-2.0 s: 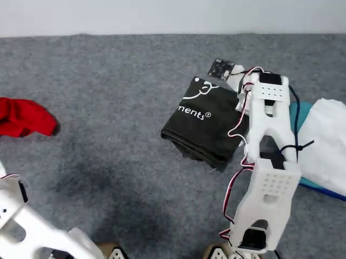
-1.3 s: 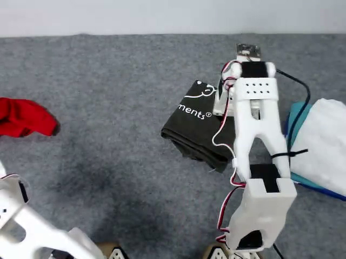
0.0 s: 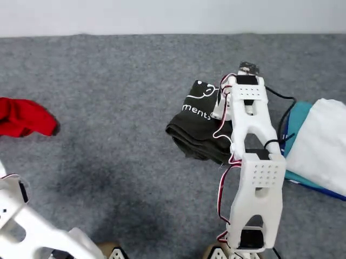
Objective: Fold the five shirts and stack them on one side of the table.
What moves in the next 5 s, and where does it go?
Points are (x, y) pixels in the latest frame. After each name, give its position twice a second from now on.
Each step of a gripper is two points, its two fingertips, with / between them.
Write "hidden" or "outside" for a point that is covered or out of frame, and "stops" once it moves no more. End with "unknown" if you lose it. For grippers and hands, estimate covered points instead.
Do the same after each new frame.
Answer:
dark folded shirt with white print: (212, 122) (226, 137) (288, 119) (320, 128) (321, 139) (321, 139) (320, 140) (319, 144) stops
left gripper: outside outside outside outside outside outside outside outside outside (33, 124)/(15, 128) (35, 124)/(22, 127)
right gripper: (231, 127)/(237, 126) (240, 131)/(245, 130) (289, 117)/(296, 117) (334, 124)/(340, 126) (342, 139)/(345, 141) (341, 137)/(345, 138) (340, 164)/(345, 166) (334, 156)/(342, 157) (314, 163)/(326, 164) (295, 170)/(310, 171) (288, 173)/(304, 174)

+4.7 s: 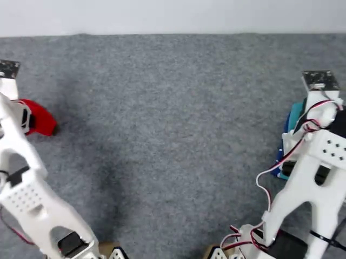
red shirt: (23, 117) (23, 117) (27, 119) (58, 119) (96, 121) (109, 123) stops
left gripper: (33, 124)/(15, 128) (36, 123)/(27, 126) (56, 111)/(51, 113) (119, 105)/(115, 105) (171, 115)/(161, 110) (162, 119)/(147, 113) (125, 116)/(108, 111) (88, 112)/(69, 110) (84, 112)/(70, 110) (87, 112)/(80, 111) (80, 101)/(75, 100)
right gripper: (288, 173)/(304, 174) (288, 173)/(304, 174) (288, 173)/(304, 174) (288, 173)/(304, 174) (286, 173)/(303, 175) (282, 173)/(299, 174) (276, 172)/(294, 172) (270, 171)/(290, 171) (263, 170)/(284, 168) (257, 168)/(277, 166) (251, 167)/(272, 163)

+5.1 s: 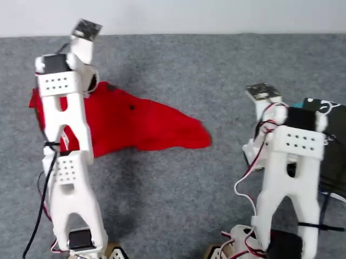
red shirt: (108, 121) (108, 121) (108, 121) (108, 121) (113, 111) (119, 92) (123, 90) (131, 103) (150, 120) (164, 129) (170, 124)
left gripper: (78, 99)/(73, 98) (74, 104)/(68, 103) (70, 108)/(65, 107) (70, 108)/(65, 107) (69, 99)/(63, 98) (62, 62)/(56, 61) outside outside (14, 26)/(7, 26) (81, 29)/(75, 26) (94, 32)/(89, 29)
right gripper: (250, 167)/(271, 162) (221, 158)/(241, 151) (197, 149)/(215, 140) (195, 139)/(205, 133) (208, 115)/(213, 112) (219, 66)/(225, 63) (267, 36)/(273, 32) (325, 28)/(330, 24) (290, 54)/(296, 51) (258, 77)/(263, 73) (254, 51)/(258, 47)

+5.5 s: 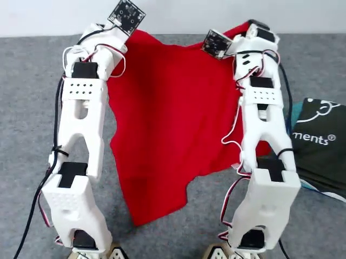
red shirt: (176, 118) (177, 124) (178, 135) (172, 114) (164, 85) (156, 93) (146, 126) (141, 151) (151, 139) (157, 130) (158, 138)
left gripper: (108, 35)/(103, 32) (103, 56)/(98, 54) (109, 87)/(103, 85) (84, 60)/(78, 58) (52, 18)/(43, 17) (46, 13)/(38, 12) (59, 32)/(52, 30) (75, 47)/(69, 44) (95, 33)/(90, 30) (103, 21)/(99, 19) (102, 55)/(97, 52)
right gripper: (249, 25)/(252, 22) (258, 51)/(262, 47) (261, 78)/(265, 74) (287, 69)/(292, 65) (319, 52)/(324, 48) (315, 65)/(320, 60) (285, 98)/(290, 93) (259, 117)/(264, 112) (252, 77)/(257, 72) (252, 56)/(256, 52) (253, 75)/(257, 71)

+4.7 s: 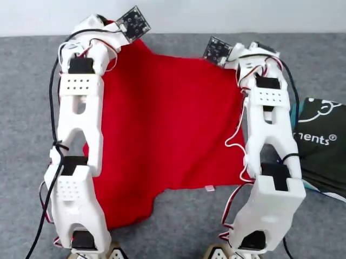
red shirt: (158, 128) (157, 145) (157, 159) (157, 164) (157, 168) (157, 170) (157, 170) (158, 170) (162, 164) stops
left gripper: (105, 20)/(101, 17) (100, 78)/(95, 75) (95, 131)/(89, 129) (89, 168)/(84, 166) (84, 205)/(79, 202) (82, 196)/(67, 186) (80, 177)/(62, 166) (92, 155)/(81, 148) (90, 140)/(79, 134) (80, 136)/(67, 131) (69, 144)/(55, 140)
right gripper: (252, 53)/(257, 49) (253, 89)/(257, 85) (253, 124)/(257, 120) (249, 156)/(254, 152) (244, 188)/(251, 185) (242, 169)/(257, 160) (235, 154)/(254, 142) (228, 142)/(247, 131) (236, 127)/(253, 117) (239, 114)/(256, 106) (231, 120)/(252, 115)

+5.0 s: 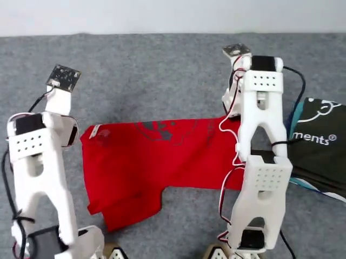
red shirt: (163, 163) (163, 163) (163, 163) (163, 163) (164, 162) (166, 160) stops
left gripper: (69, 144)/(55, 140) (68, 146)/(54, 142) (68, 152)/(54, 149) (68, 152)/(54, 149) (68, 152)/(54, 149) (68, 152)/(54, 149) (73, 151)/(59, 148) (97, 146)/(84, 141) (112, 141)/(100, 136) (91, 138)/(78, 134) (69, 134)/(56, 132)
right gripper: (231, 120)/(252, 115) (232, 125)/(251, 122) (238, 136)/(252, 133) (239, 138)/(248, 136) (240, 136)/(246, 135) (242, 124)/(248, 124) (246, 126)/(253, 125) (243, 136)/(252, 135) (241, 143)/(251, 140) (241, 136)/(254, 132) (241, 129)/(256, 125)

